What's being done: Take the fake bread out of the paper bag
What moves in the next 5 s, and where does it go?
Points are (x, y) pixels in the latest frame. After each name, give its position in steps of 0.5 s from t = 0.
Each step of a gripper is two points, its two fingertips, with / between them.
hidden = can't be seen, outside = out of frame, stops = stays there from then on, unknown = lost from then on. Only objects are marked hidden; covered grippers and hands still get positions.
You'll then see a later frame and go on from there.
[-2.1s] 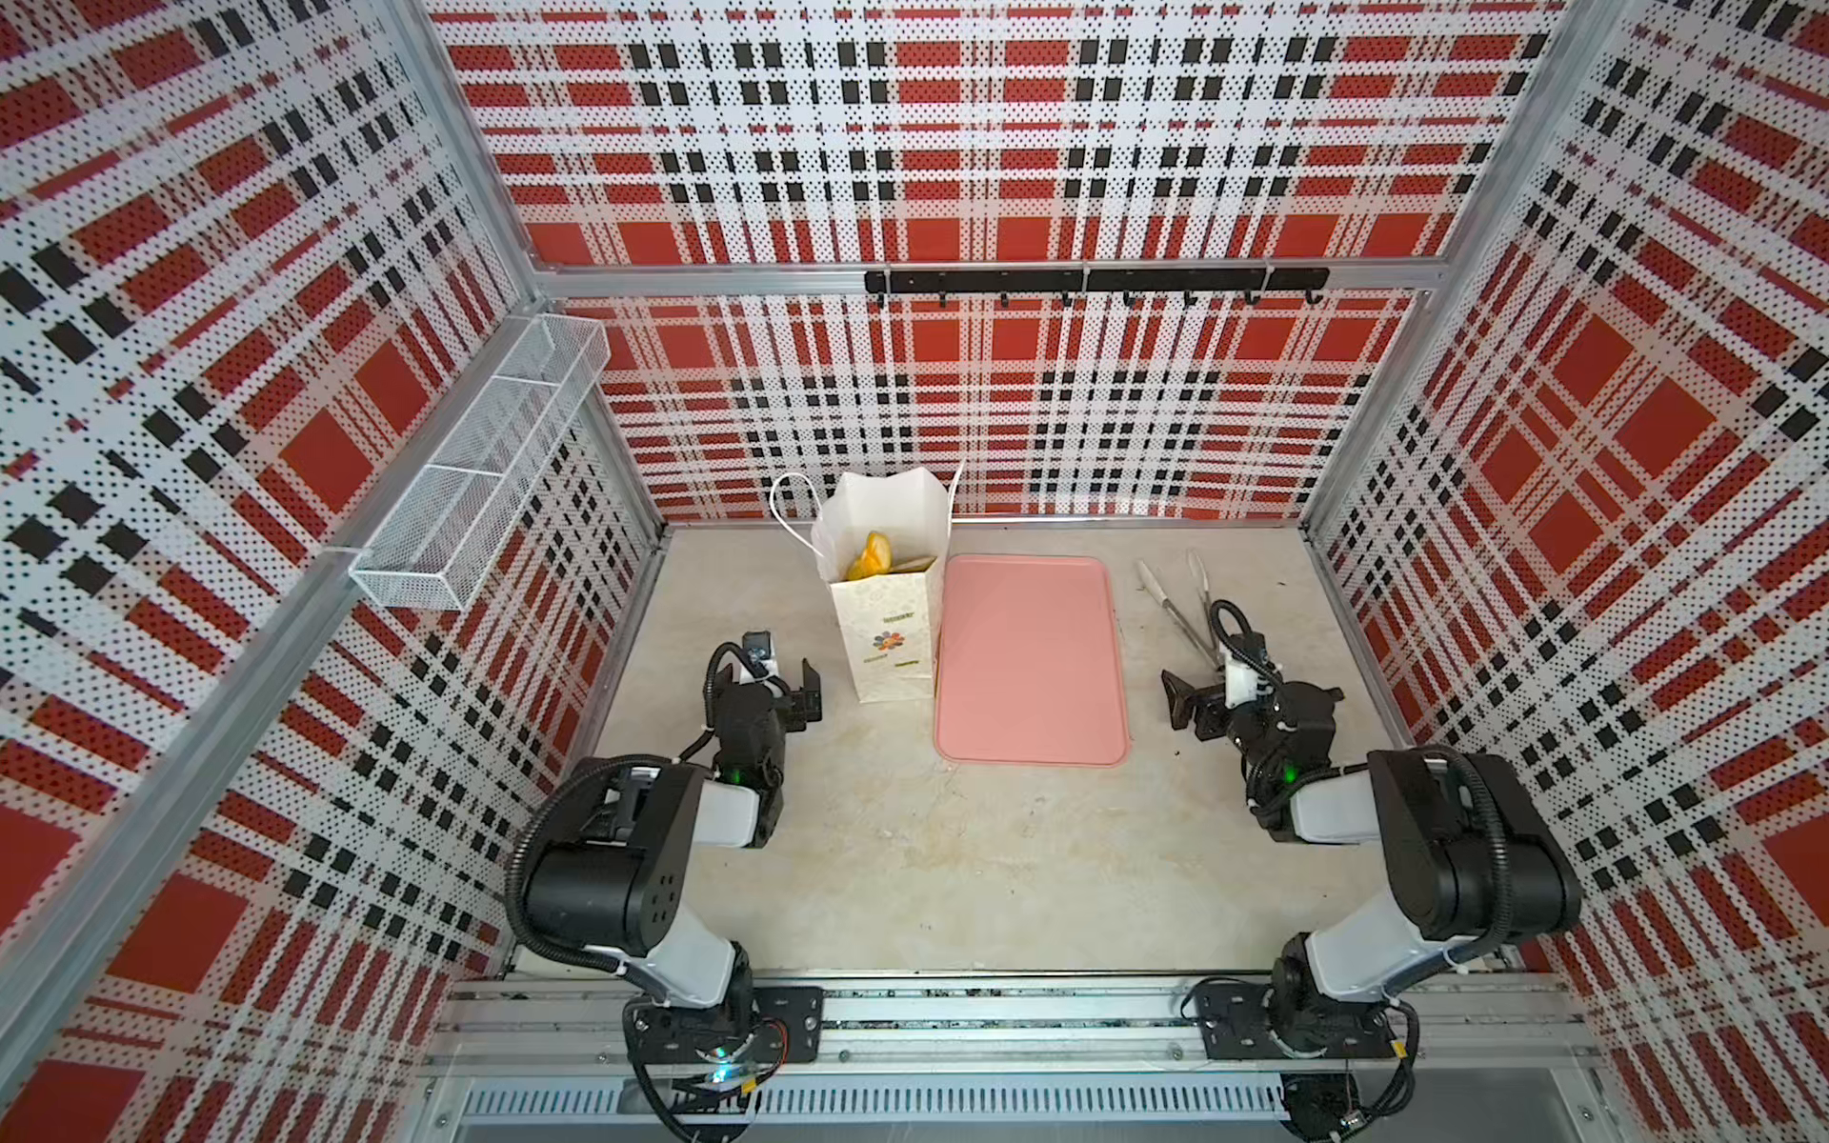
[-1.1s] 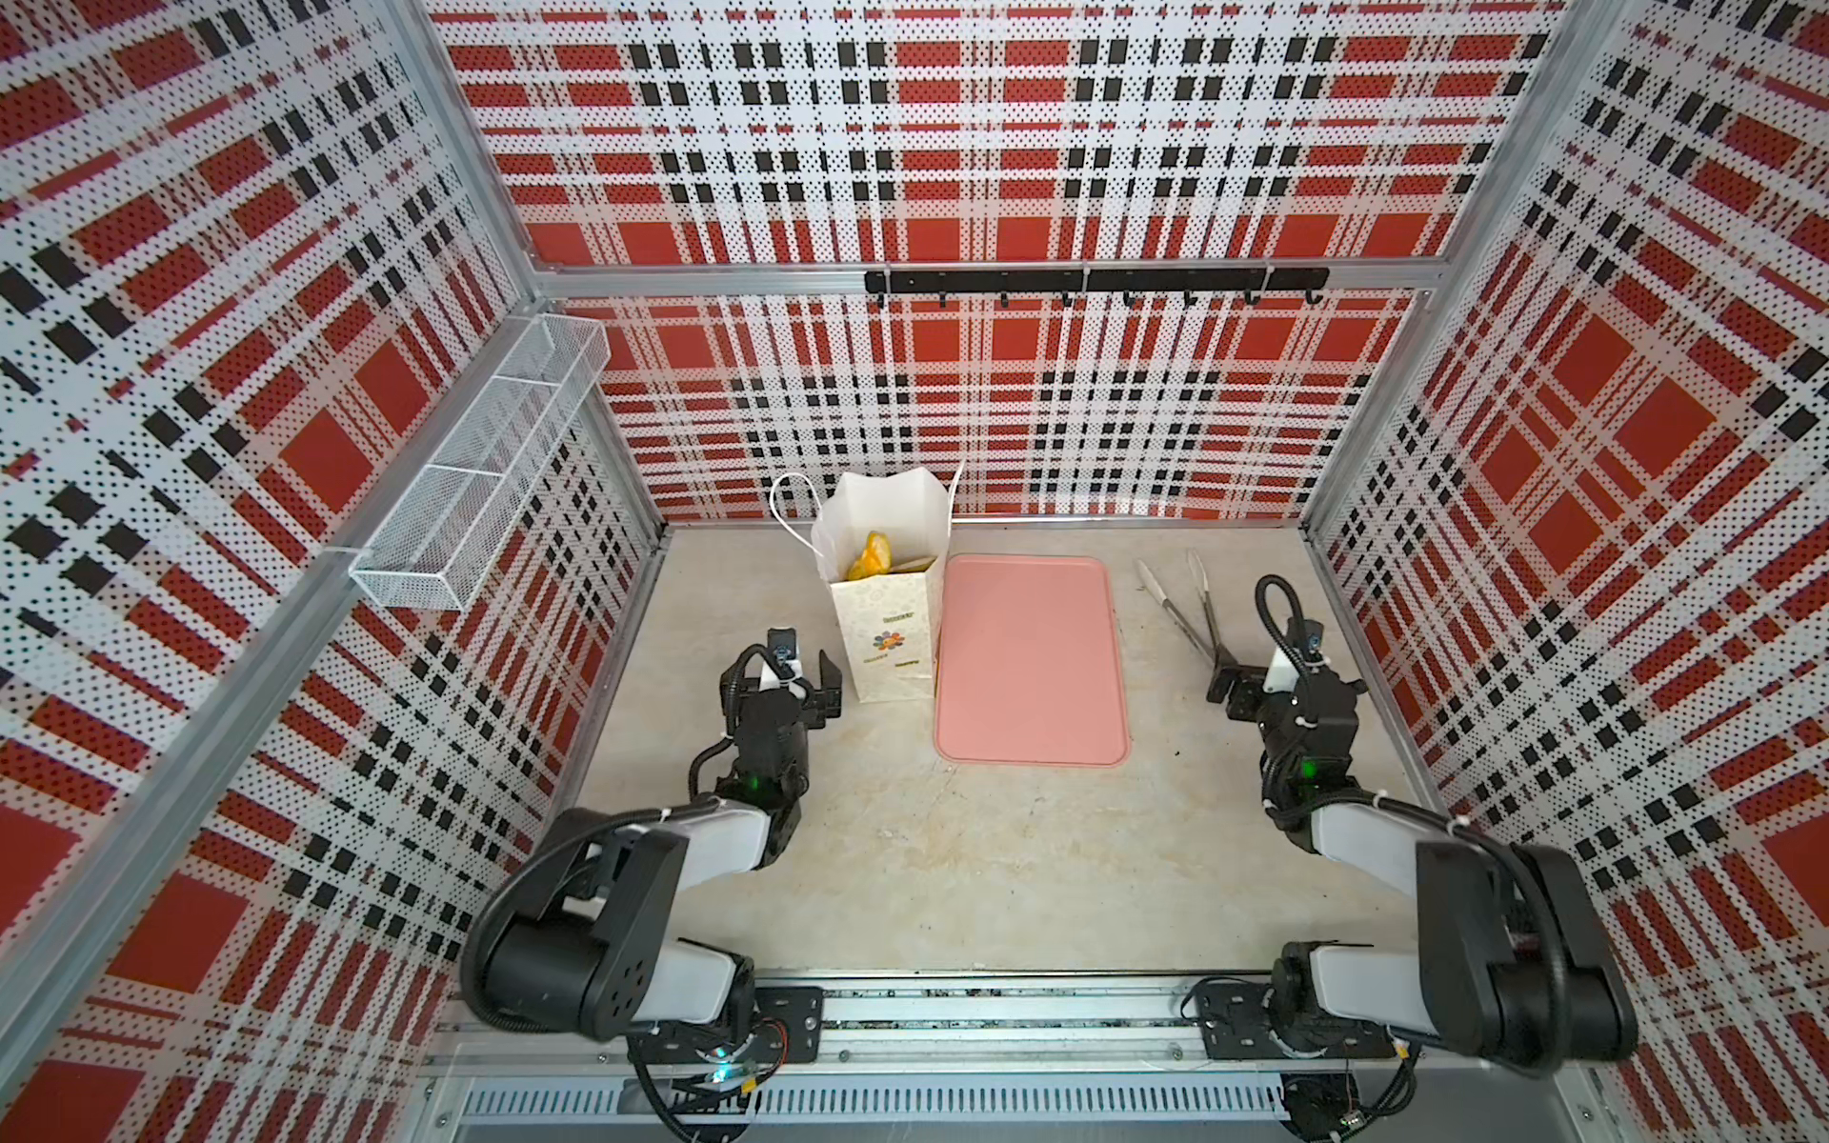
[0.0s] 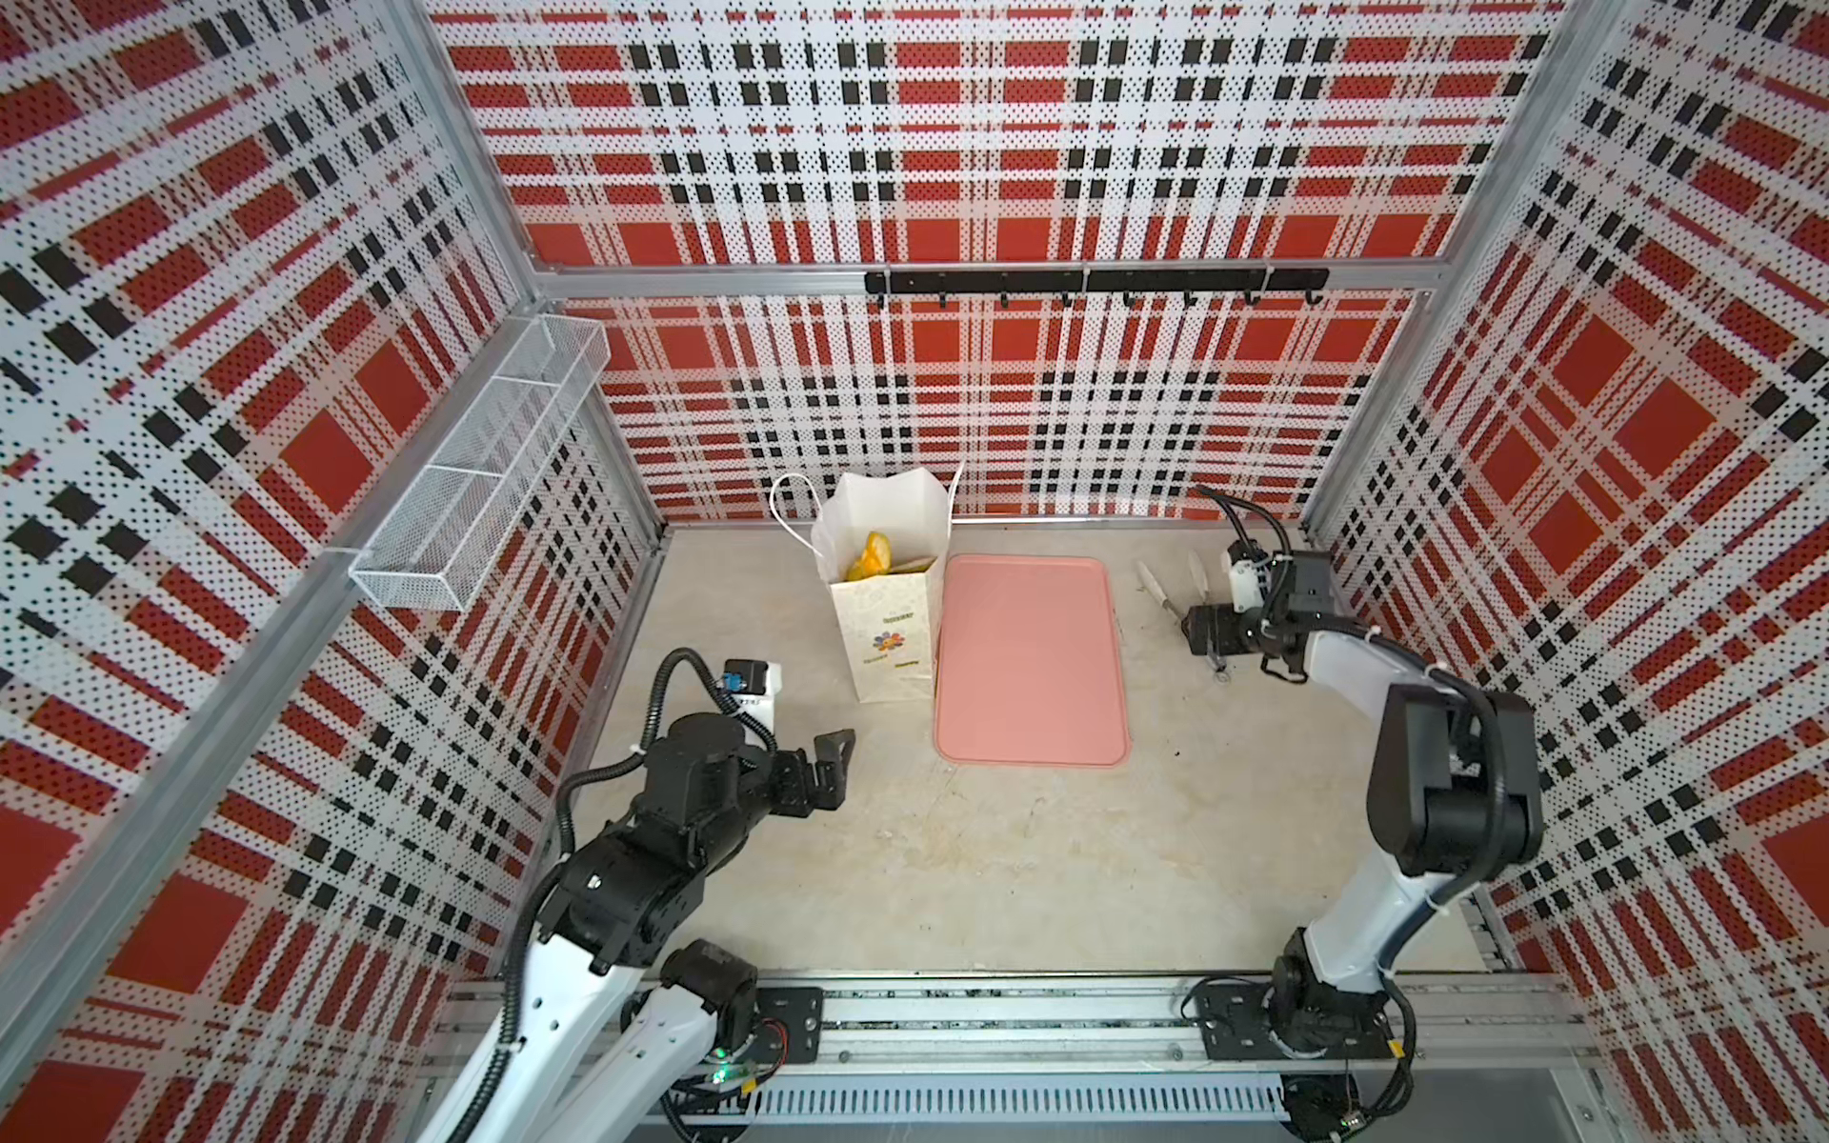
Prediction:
metal tongs with white tips: (1189, 614) (1189, 614) (1189, 614) (1196, 604) (1206, 590) (1215, 577) (1209, 612) (1198, 647) (1188, 688) (1186, 698) (1184, 708)
robot's left gripper: (776, 731)/(852, 737) (793, 739)/(866, 754) (795, 740)/(869, 757) (801, 743)/(874, 762) (800, 743)/(873, 764) (799, 746)/(871, 772) (798, 748)/(870, 776) (780, 745)/(858, 766) (772, 595)/(865, 604) (765, 571)/(848, 562) (812, 571)/(863, 561)
robot's right gripper: (1185, 625)/(1244, 619) (1185, 631)/(1235, 621) (1183, 639)/(1228, 630) (1182, 633)/(1220, 625) (1194, 636)/(1209, 633) (1206, 616)/(1215, 616) (1203, 638)/(1226, 642) (1202, 663)/(1224, 669) (1197, 706)/(1215, 711) (1195, 712)/(1212, 716) (1192, 732)/(1209, 736)

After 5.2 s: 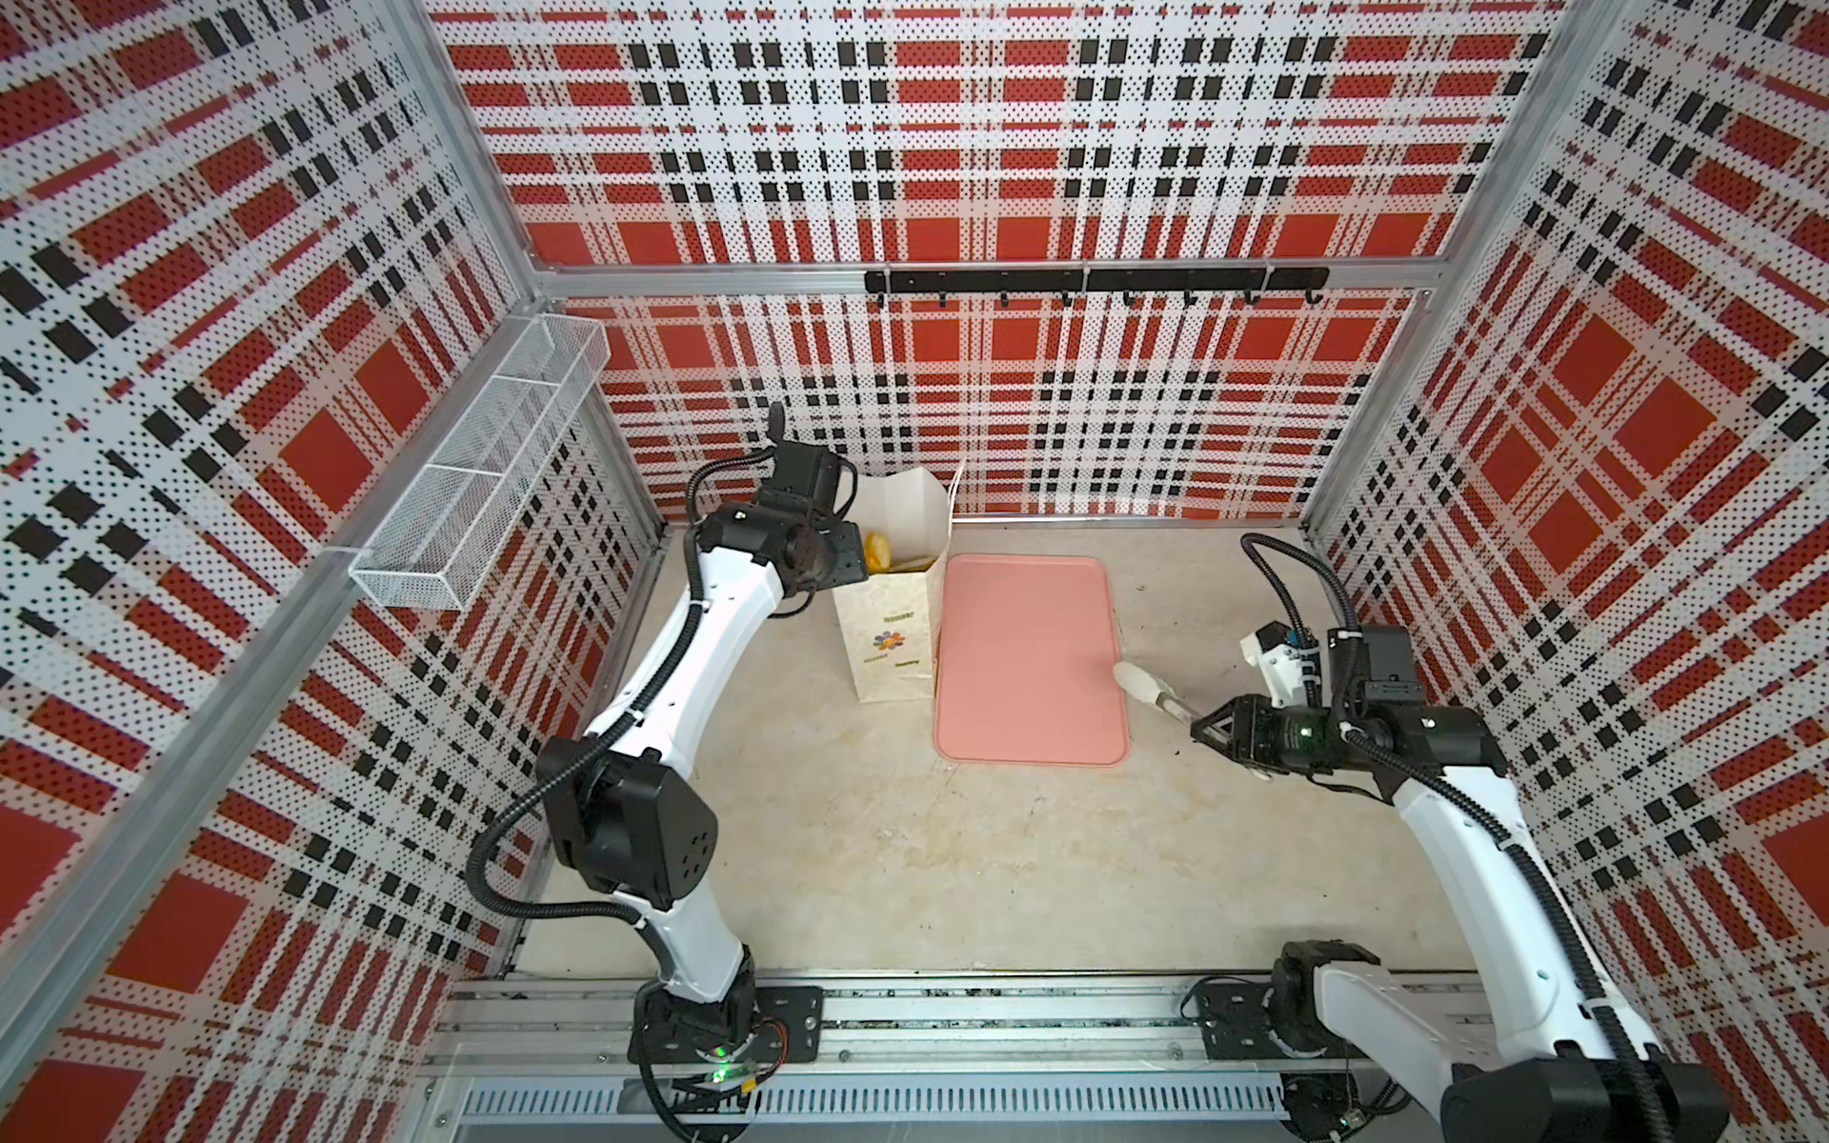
white paper bag: (886, 586) (886, 586) (888, 586) (842, 582) (790, 624) (785, 680) (802, 699) (808, 698) stops
metal tongs with white tips: (1183, 712) (1183, 712) (1183, 725) (1174, 725) (1131, 755) (1050, 760) (948, 760) (910, 736) (882, 712) (866, 700) (859, 699)
yellow fake croissant bread: (869, 560) (869, 560) (871, 558) (831, 559) (780, 626) (777, 701) (797, 725) (807, 727) (816, 729) stops
robot's left gripper: (803, 570)/(849, 560) (814, 566)/(847, 556) (834, 555)/(837, 554) (795, 550)/(796, 550) (693, 557)/(693, 557) (731, 645)/(732, 645) (752, 662)/(752, 662) (770, 669)/(771, 669) (780, 670)/(781, 670) (787, 671)/(788, 671) (794, 673)/(795, 673)
robot's right gripper: (1193, 731)/(1209, 736) (1193, 731)/(1209, 736) (1193, 739)/(1207, 744) (1188, 739)/(1199, 743) (1141, 773)/(1152, 774) (1066, 772)/(1079, 769) (960, 776)/(972, 775) (901, 739)/(915, 744) (880, 716)/(892, 726) (868, 705)/(882, 717) (858, 708)/(870, 716)

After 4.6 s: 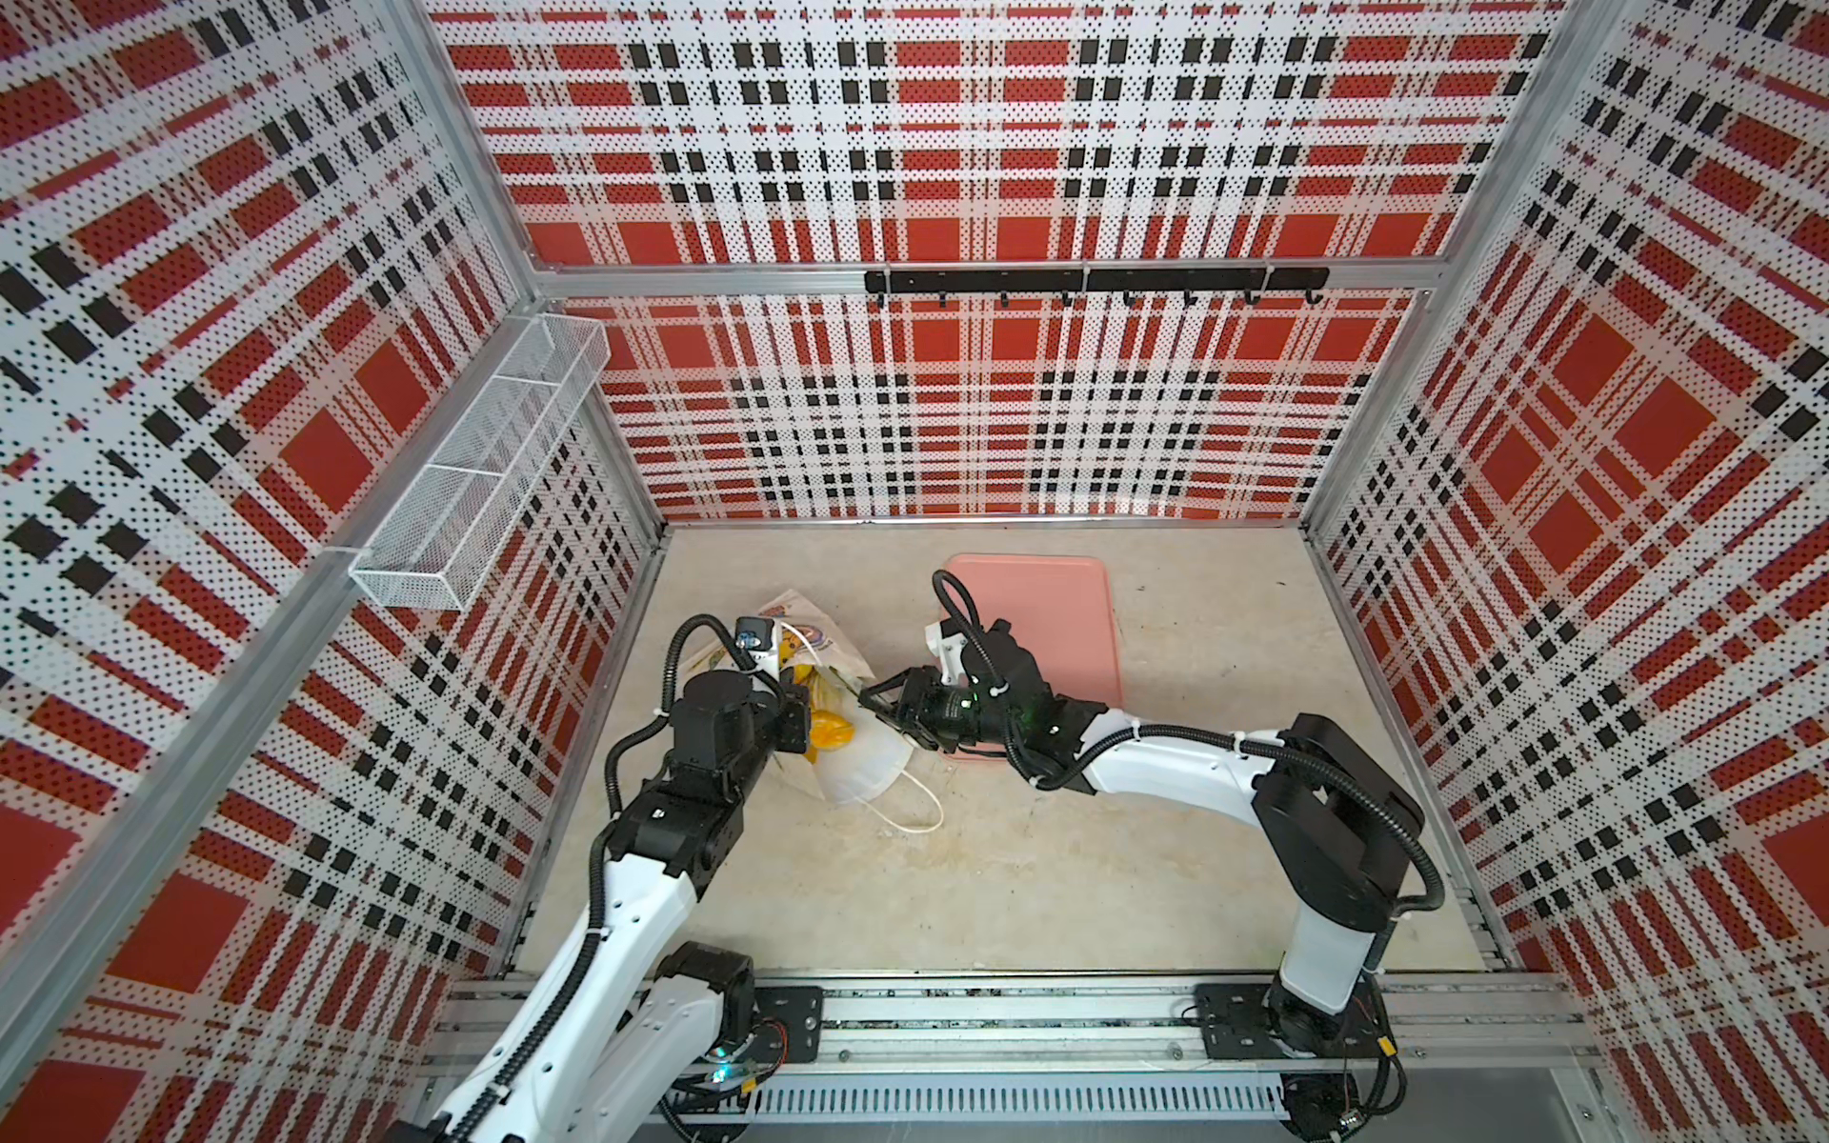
metal tongs with white tips: (863, 697) (857, 700) (874, 732) (909, 758) (968, 777) (1093, 689) (1125, 627) (1118, 607) (1109, 594) (1100, 604) (1092, 648)
yellow fake croissant bread: (826, 729) (829, 729) (817, 720) (838, 722) (884, 738) (1021, 661) (1086, 636) (1087, 624) (1077, 611) (1072, 600) (1074, 594)
robot's right gripper: (861, 699)/(875, 711) (857, 710)/(869, 718) (873, 747)/(886, 750) (912, 790)/(927, 792) (973, 802)/(988, 801) (1123, 693)/(1141, 694) (1132, 652)/(1150, 650) (1111, 613)/(1128, 610) (1107, 597)/(1123, 595) (1103, 597)/(1135, 596) (1099, 610)/(1133, 610)

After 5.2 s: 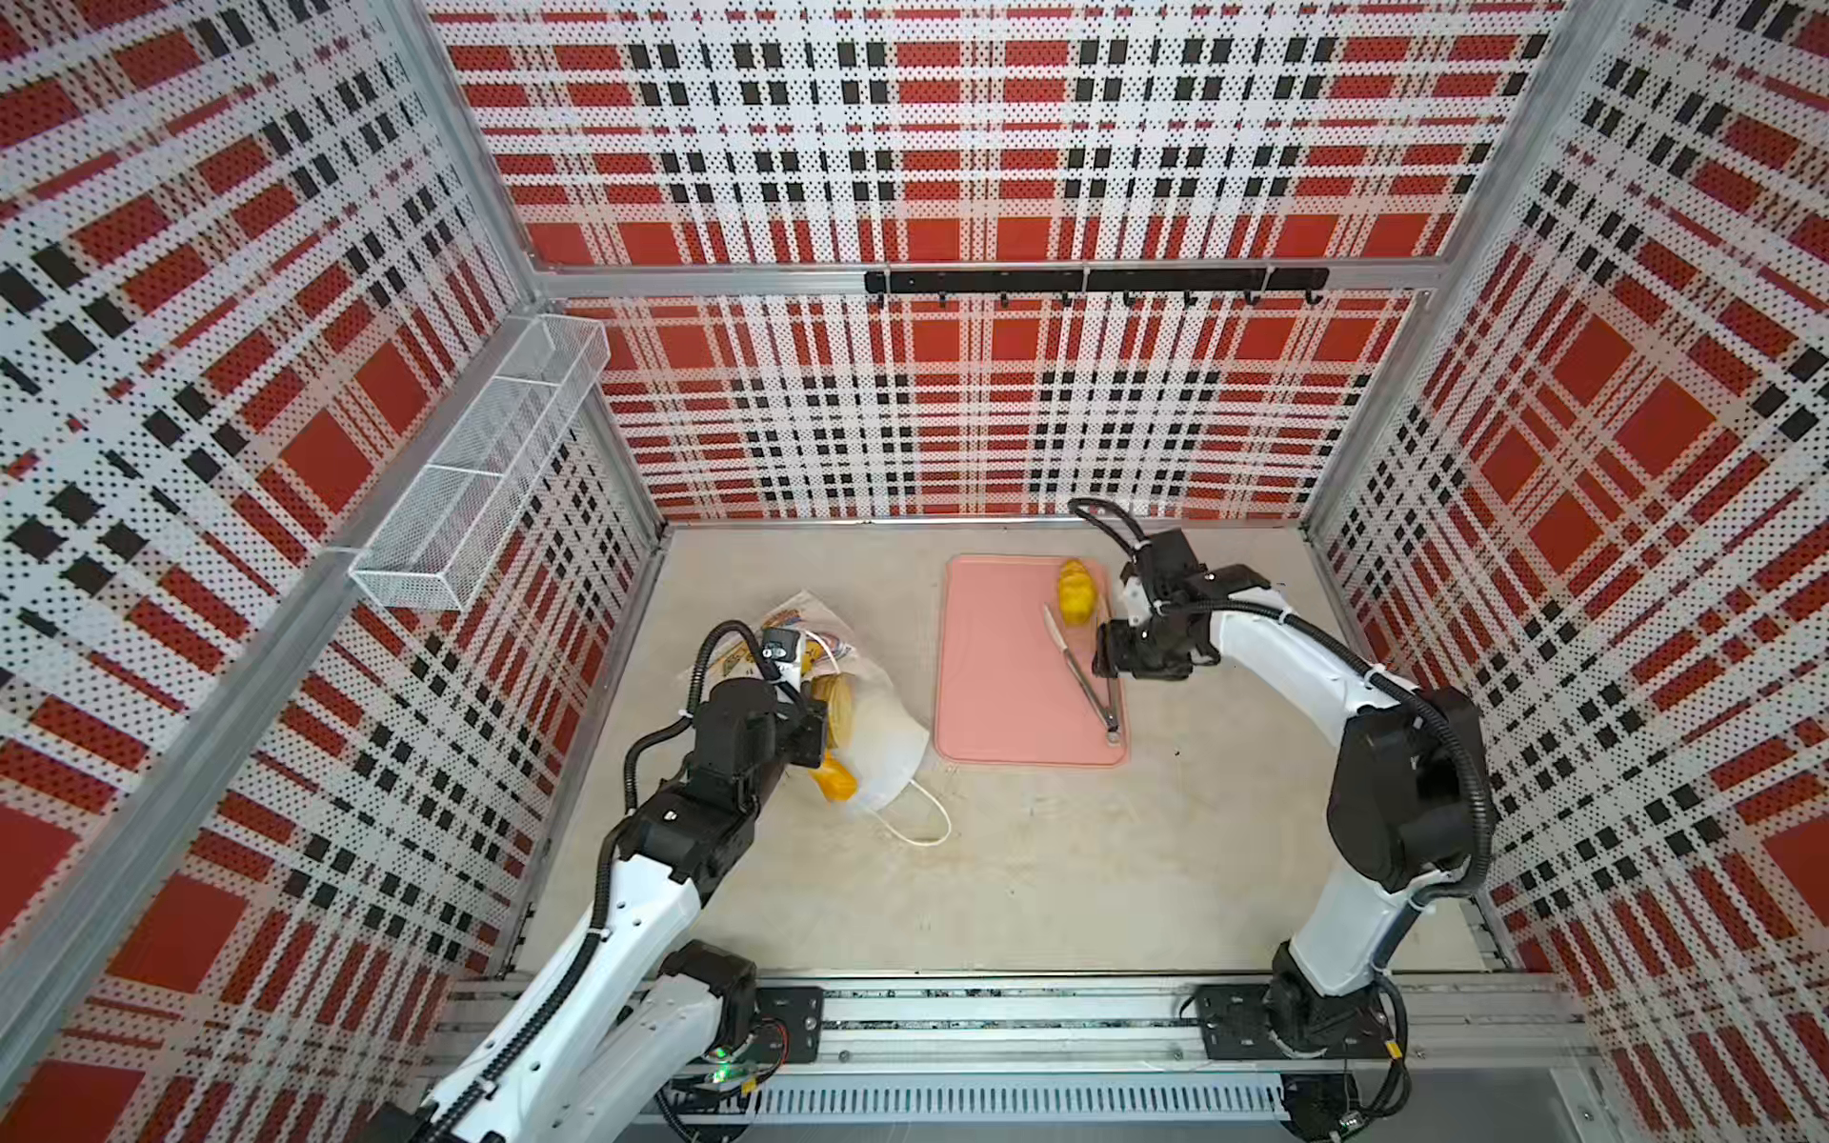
robot's right gripper: (1094, 670)/(1136, 672) (1078, 701)/(1118, 699) (1074, 709)/(1114, 708) (1053, 696)/(1089, 698) (1074, 692)/(1118, 694) (1071, 697)/(1116, 700) (1064, 690)/(1106, 694) (1068, 696)/(1109, 698) (1073, 693)/(1103, 693) (1079, 694)/(1098, 694) (1093, 706)/(1112, 706)

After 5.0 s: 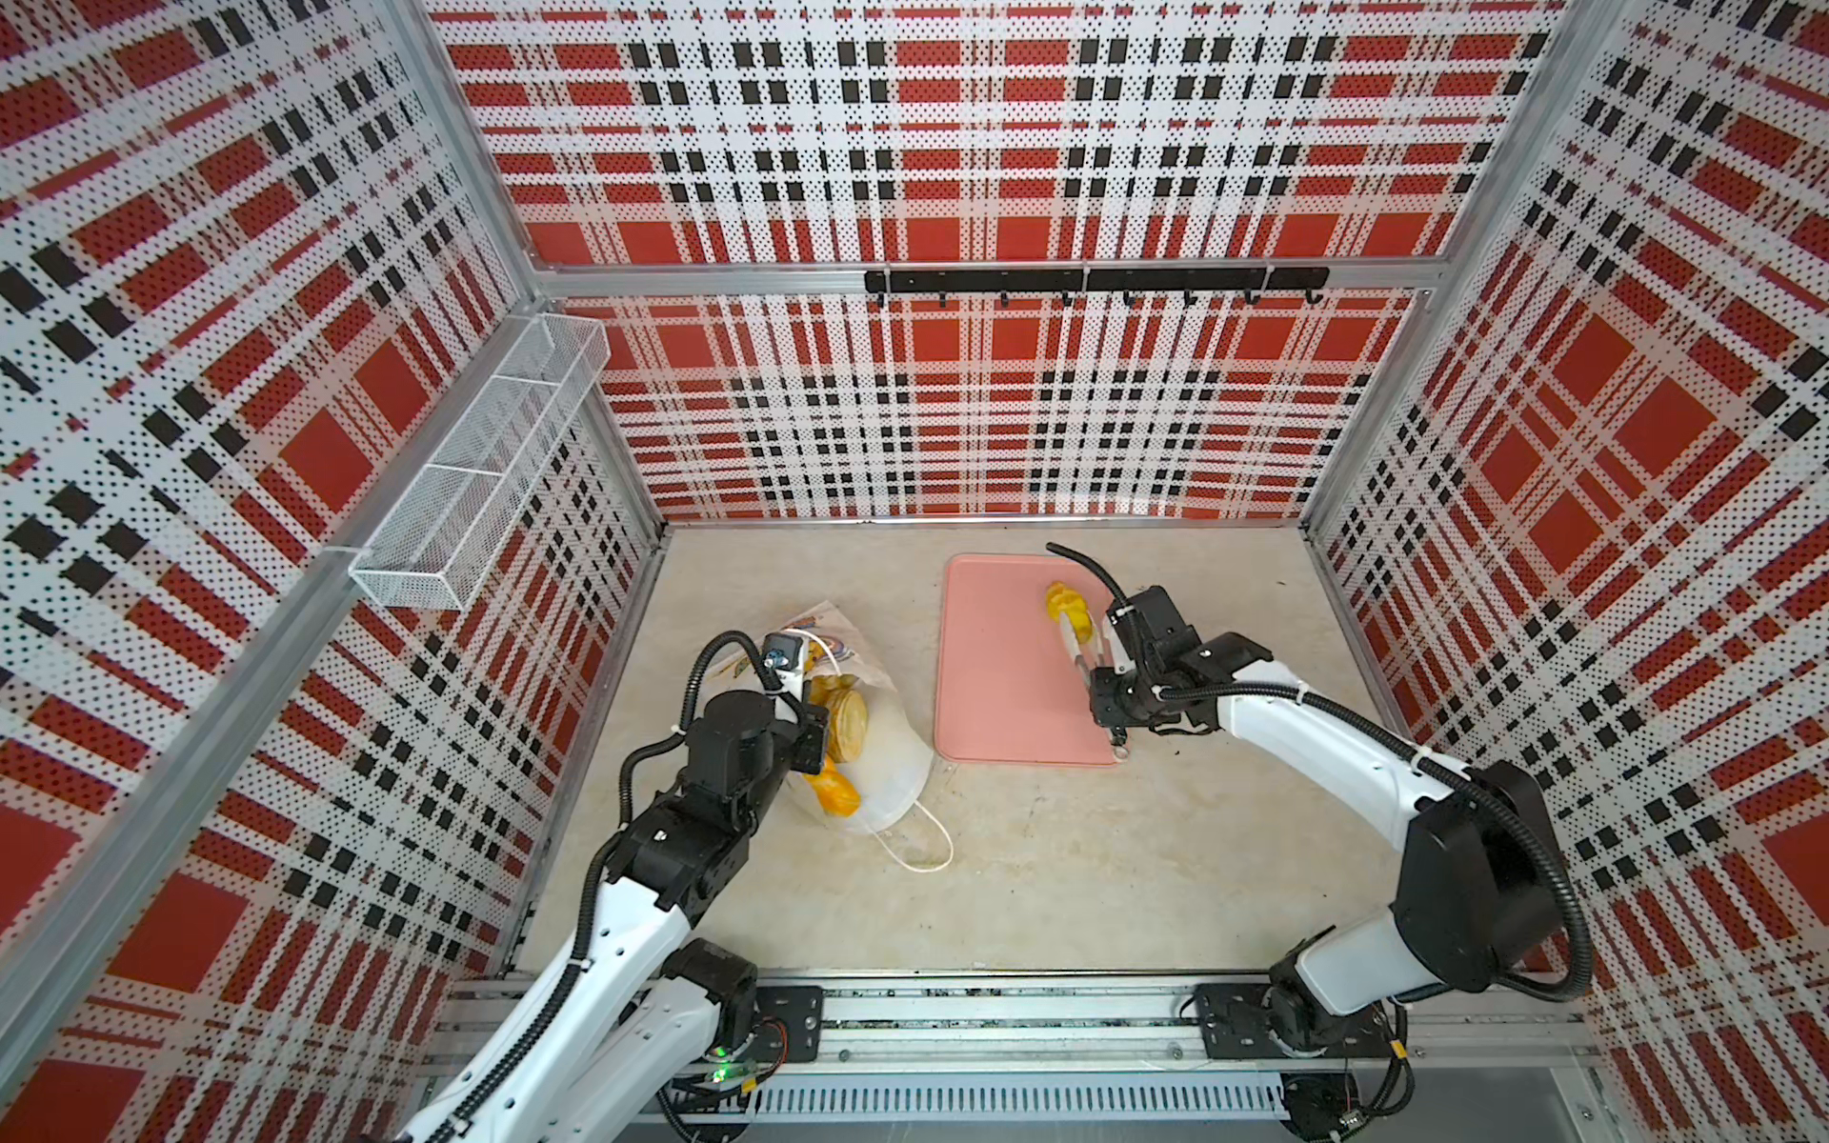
metal tongs with white tips: (1097, 680) (1105, 694) (1095, 695) (1099, 701) (1102, 730) (1103, 749) (1103, 749) (1123, 740) (1192, 706) (1183, 703) (1175, 701)
yellow fake croissant bread: (1069, 612) (1076, 631) (1071, 639) (1069, 640) (1069, 640) (1069, 640) (1069, 640) (1086, 640) (1169, 594) stops
robot's right gripper: (1093, 706)/(1112, 706) (1104, 716)/(1124, 718) (1090, 722)/(1117, 723) (1097, 728)/(1126, 729) (1116, 719)/(1146, 721) (1099, 790)/(1154, 792) (1095, 796)/(1142, 796) (1119, 788)/(1136, 787) (1179, 743)/(1197, 745) (1168, 728)/(1208, 731) (1160, 727)/(1216, 734)

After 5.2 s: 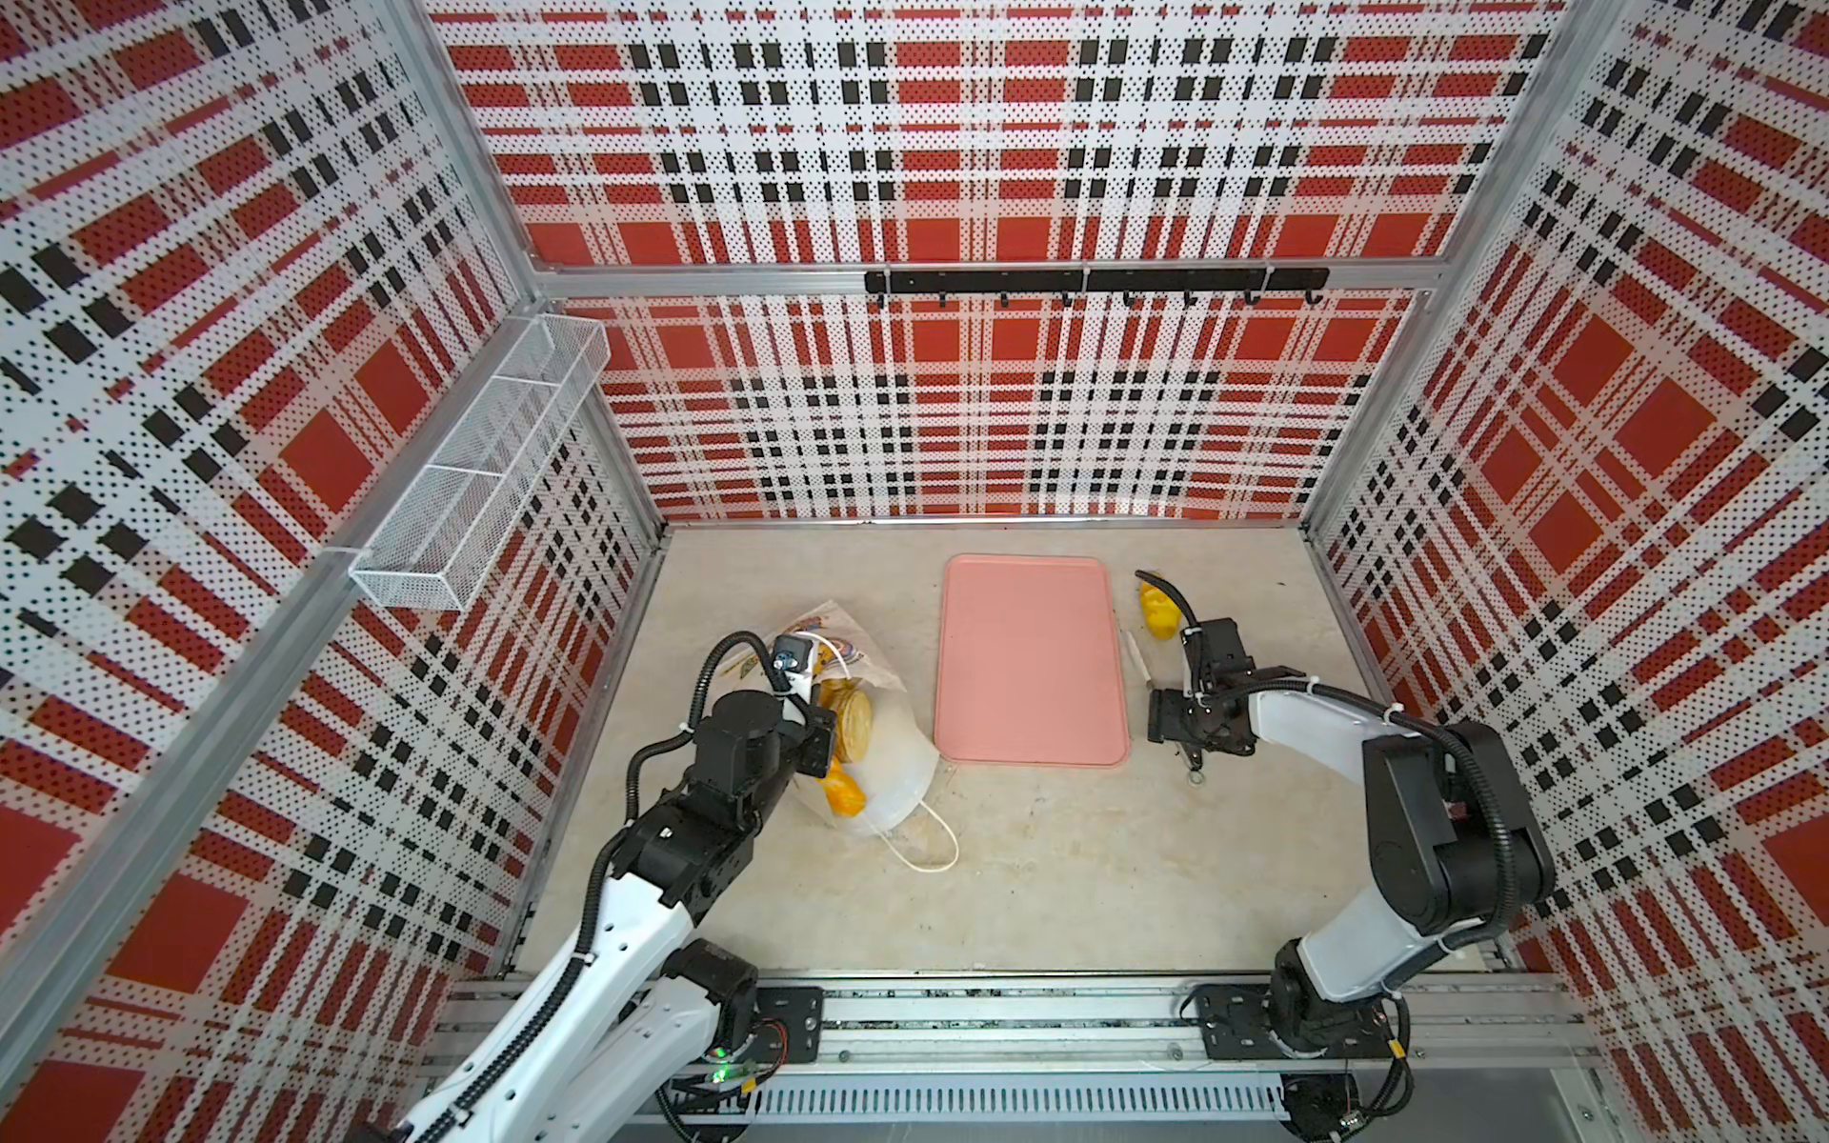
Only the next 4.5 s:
metal tongs with white tips: (1172, 700) (1174, 700) (1175, 700) (1175, 700) (1176, 702) (1178, 703) (1179, 705) (1230, 690) (1247, 676) (1240, 677)
robot's right gripper: (1156, 725)/(1207, 732) (1153, 730)/(1209, 741) (1185, 695)/(1236, 714) (1145, 712)/(1189, 723) (1151, 722)/(1191, 730) (1185, 693)/(1223, 703) (1197, 712)/(1199, 712) (1243, 709)/(1246, 710) (1251, 674)/(1278, 684) (1234, 674)/(1292, 696)

